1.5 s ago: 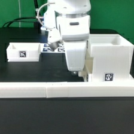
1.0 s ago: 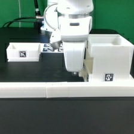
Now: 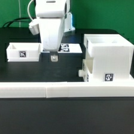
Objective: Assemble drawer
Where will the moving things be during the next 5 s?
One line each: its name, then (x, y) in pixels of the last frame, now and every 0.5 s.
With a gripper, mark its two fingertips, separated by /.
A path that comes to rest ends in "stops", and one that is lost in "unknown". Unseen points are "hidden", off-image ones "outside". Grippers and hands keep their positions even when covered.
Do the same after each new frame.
white drawer with knob: (24, 52) (24, 52) (24, 52) (24, 52) (24, 52) (24, 52) (24, 52) (27, 52) (28, 52) (29, 51) (34, 49)
gripper: (55, 60)/(57, 52) (55, 57)/(59, 49) (41, 53)/(55, 47) (35, 48)/(53, 44) (32, 47)/(51, 45) (29, 47)/(47, 45) (30, 53)/(48, 52) (34, 53)/(45, 52) (39, 53)/(40, 53) (39, 53)/(40, 52) (46, 47)/(47, 47)

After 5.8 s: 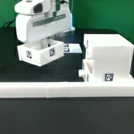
white drawer with knob: (41, 52) (46, 52) (51, 53) (54, 55) (57, 57) (61, 59) (71, 60) (73, 60) (75, 60) (74, 60) (74, 60)
gripper: (47, 49)/(48, 49) (47, 49)/(47, 48) (45, 50)/(45, 50) (50, 54)/(50, 53) (52, 56)/(52, 55) (53, 56)/(53, 56) (61, 57)/(61, 56) (63, 57)/(63, 56) (63, 57)/(63, 56) (64, 57)/(64, 57) (62, 57)/(61, 57)

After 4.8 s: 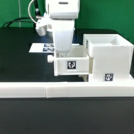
white drawer with knob: (71, 60) (77, 60) (79, 60) (80, 60) (81, 59) (81, 59) (81, 59) (82, 59) (83, 59) (90, 59) (102, 59)
gripper: (61, 57)/(61, 57) (66, 57)/(66, 57) (68, 57)/(68, 57) (71, 57)/(71, 56) (71, 59)/(70, 53) (72, 47)/(70, 39) (57, 38)/(55, 31) (42, 51)/(41, 43) (51, 57)/(50, 47) (62, 60)/(62, 49) (75, 62)/(75, 51)

